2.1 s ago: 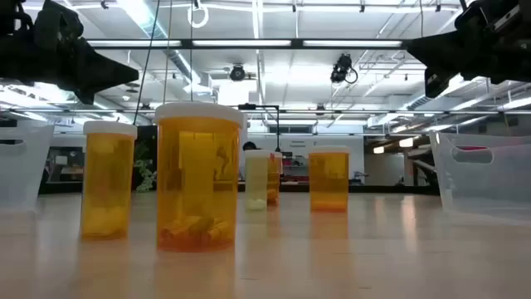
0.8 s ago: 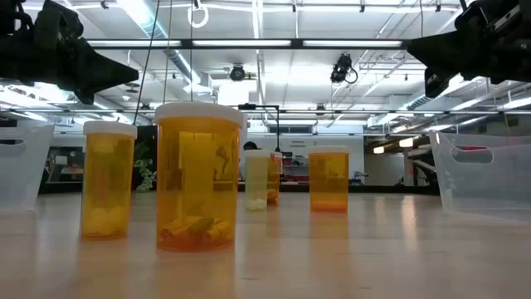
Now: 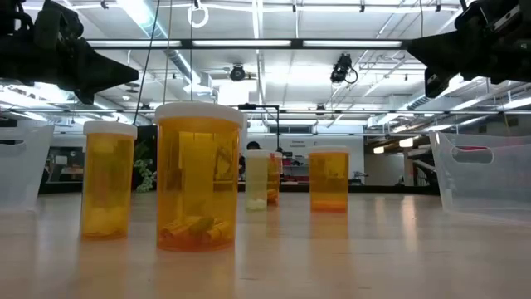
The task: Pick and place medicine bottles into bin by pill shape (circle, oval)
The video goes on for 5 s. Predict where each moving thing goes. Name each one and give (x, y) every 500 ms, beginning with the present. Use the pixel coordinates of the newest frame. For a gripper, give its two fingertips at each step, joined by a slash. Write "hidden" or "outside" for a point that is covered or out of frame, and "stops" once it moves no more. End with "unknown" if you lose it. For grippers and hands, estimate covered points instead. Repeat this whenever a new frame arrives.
robot's left gripper: (138, 77)/(137, 76) (138, 78)/(137, 75) (137, 77)/(137, 75) (122, 64)/(120, 62) (118, 104)/(109, 89) (133, 119)/(122, 98) (159, 121)/(160, 110) (171, 125)/(182, 111) (129, 130)/(140, 124) (117, 169)/(119, 173) (103, 184)/(107, 188)

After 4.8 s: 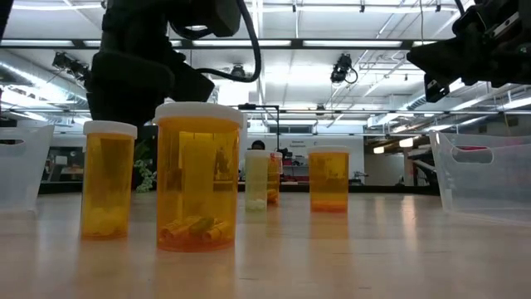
clear bottle with pink pills: hidden hidden hidden (74, 174) (39, 114) hidden hidden hidden hidden hidden hidden
robot's left gripper: (113, 177)/(115, 182) (89, 194)/(94, 200) (92, 198)/(97, 200) (68, 196)/(70, 195) (35, 144)/(41, 135) outside outside outside outside outside outside

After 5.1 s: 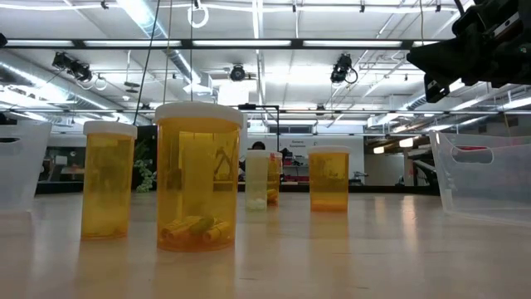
robot's left gripper: outside outside outside outside/(16, 80) (113, 78)/(136, 44) (278, 37)/outside (252, 56)/(272, 32) (167, 120)/(178, 108) (165, 144)/(186, 140) (177, 171)/(203, 173) (188, 174)/(209, 176)

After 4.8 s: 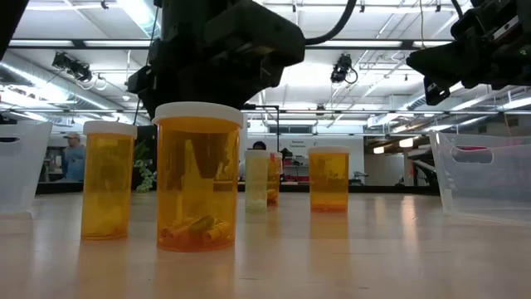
pale translucent pill bottle: (198, 178) (198, 178) (186, 148) (167, 104) (83, 83) (25, 47) (4, 29) hidden hidden hidden hidden
robot's left gripper: (183, 174)/(207, 176) (190, 174)/(206, 175) (195, 170)/(207, 172) (172, 105)/(181, 98) (75, 81)/(77, 74) (7, 45)/(4, 36) outside outside outside outside outside

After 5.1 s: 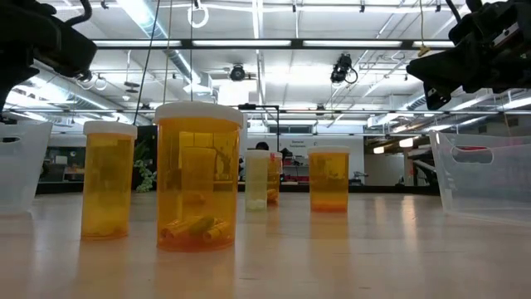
slim amber pill bottle: (107, 180) (107, 180) (107, 180) (107, 180) (107, 180) (107, 180) (107, 180) (106, 176) (82, 131) (46, 72) hidden
robot's left gripper: outside outside outside (76, 67)/(94, 36) (100, 78)/(106, 52) (40, 155)/(29, 146) (94, 185)/(95, 184) (100, 185)/(101, 184) (86, 141)/(86, 133) outside outside

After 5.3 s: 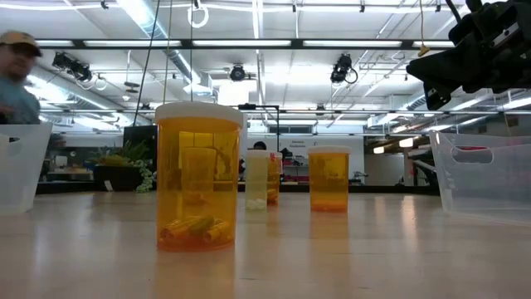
robot's left gripper: outside outside outside outside outside outside outside (98, 98)/(119, 78) (188, 138)/(210, 120) (243, 118)/(266, 98) (237, 134)/(261, 126)

